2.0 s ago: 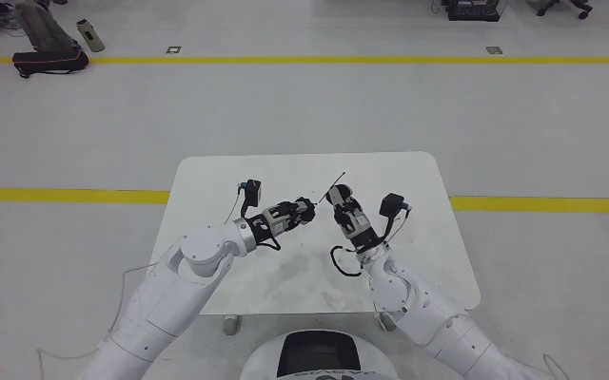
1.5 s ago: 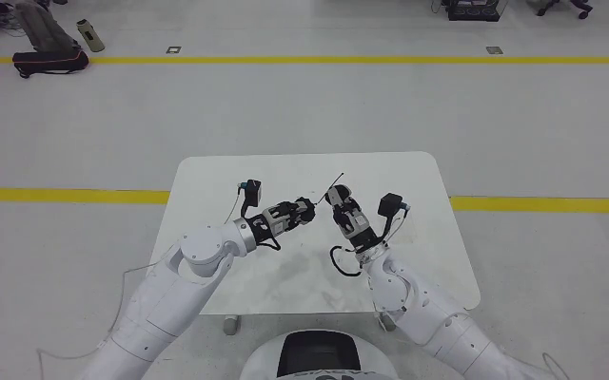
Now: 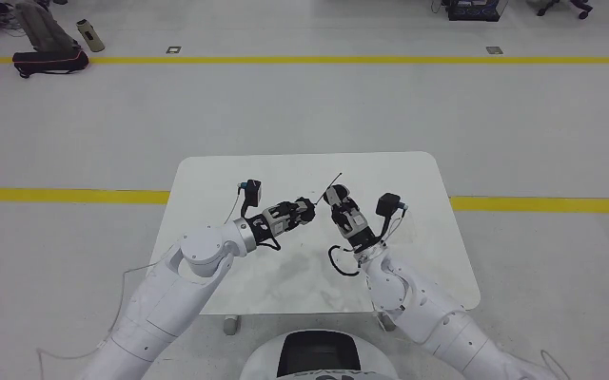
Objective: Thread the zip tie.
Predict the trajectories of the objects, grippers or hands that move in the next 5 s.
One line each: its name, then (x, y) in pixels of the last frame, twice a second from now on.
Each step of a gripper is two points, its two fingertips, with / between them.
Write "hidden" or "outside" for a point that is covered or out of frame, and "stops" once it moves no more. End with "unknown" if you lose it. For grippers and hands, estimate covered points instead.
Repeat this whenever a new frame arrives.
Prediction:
black zip tie: (328, 188) (327, 188) (325, 190) (323, 192) (320, 193) (316, 190) (313, 188) (313, 189) (314, 183) (315, 181) (322, 180)
robot's left gripper: (312, 204)/(312, 204) (312, 204)/(312, 204) (312, 204)/(312, 204) (312, 204)/(312, 204) (312, 204)/(312, 204) (312, 204)/(312, 204) (303, 199)/(303, 198) (305, 200)/(305, 200) (306, 196)/(306, 195) (309, 195)/(309, 194) (321, 195)/(320, 195)
robot's right gripper: (327, 186)/(328, 186) (327, 187)/(327, 187) (324, 189)/(324, 189) (322, 192)/(322, 192) (320, 194)/(325, 192) (323, 200)/(342, 197) (349, 183)/(350, 198) (375, 184)/(351, 210) (391, 189)/(350, 220) (385, 186)/(344, 217) (387, 185)/(339, 218)

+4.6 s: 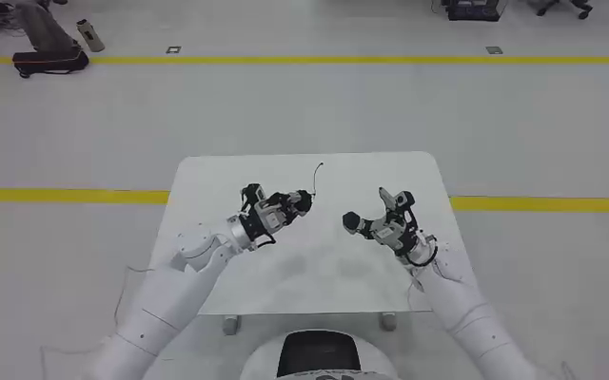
black zip tie: (315, 180) (324, 180) (328, 178) stops
black zip tie: (306, 195) (316, 194) (320, 192) (323, 191) stops
robot's left gripper: (309, 195)/(309, 195) (321, 195)/(321, 194) (326, 195)/(326, 194) (329, 195)/(329, 195) (327, 190)/(327, 189) stops
robot's right gripper: (384, 187)/(342, 218) (388, 184)/(339, 217) (384, 179)/(335, 212) (387, 177)/(334, 210) (389, 177)/(333, 210) (389, 174)/(332, 205) (389, 173)/(330, 203) (364, 176)/(330, 195) (359, 178)/(326, 197) (356, 178)/(328, 194) (352, 179)/(327, 193)

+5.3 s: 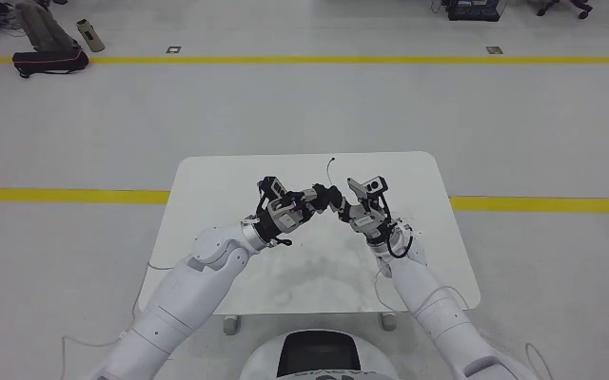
black zip tie: (329, 175) (329, 175) (328, 176) (326, 176) (326, 176) (329, 177) (332, 180) (336, 182) (336, 185) stops
robot's right gripper: (352, 178)/(328, 191) (347, 182)/(326, 193) (348, 182)/(330, 191) (342, 182)/(332, 188) (337, 184)/(331, 188) (333, 187)/(332, 188) (333, 188)/(333, 188) (336, 190)/(335, 190) (338, 192)/(338, 192) stops

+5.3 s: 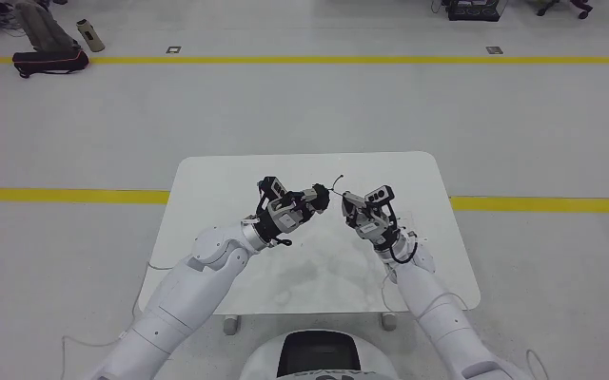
black zip tie: (336, 188) (337, 190) (338, 191) (339, 192) (340, 193) (343, 194) (345, 195) (346, 195) (345, 195) (331, 189) (324, 189)
black zip tie: (324, 188) (324, 188) (324, 188) (324, 188) (324, 188) (324, 188) (324, 188) (324, 188) (324, 188) (313, 184) (308, 186)
robot's left gripper: (327, 190)/(327, 190) (327, 190)/(327, 190) (327, 190)/(327, 190) (327, 190)/(327, 190) (327, 190)/(327, 190) (327, 190)/(327, 190) (327, 190)/(327, 190) (327, 190)/(327, 189) (327, 190)/(327, 190) (317, 186)/(317, 186) (313, 185)/(312, 185)
robot's right gripper: (344, 193)/(343, 193) (346, 192)/(346, 193) (349, 193)/(348, 193) (349, 194)/(349, 194) (351, 195)/(350, 196) (353, 196)/(352, 196) (354, 197)/(353, 197) (361, 196)/(360, 197) (385, 186)/(358, 201) (404, 184)/(381, 202) (397, 183)/(388, 198)

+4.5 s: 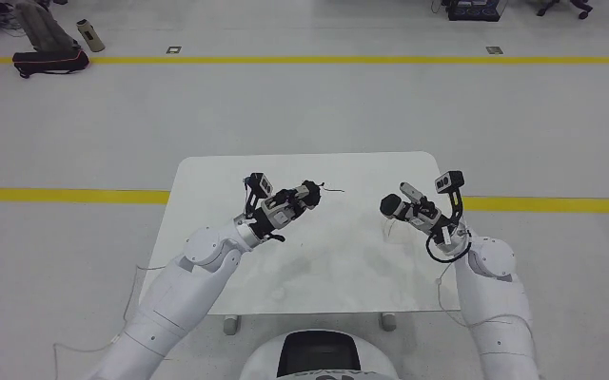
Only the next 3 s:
black zip tie: (331, 189) (324, 189) (310, 197) (298, 204) stops
black zip tie: (313, 184) (308, 186) (301, 194) (295, 202) stops
robot's left gripper: (317, 186)/(317, 186) (313, 185)/(312, 185) (310, 190)/(310, 190) (299, 203)/(299, 203) stops
robot's right gripper: (404, 184)/(381, 202) (397, 183)/(388, 198) (394, 185)/(396, 197) (390, 189)/(399, 200) stops

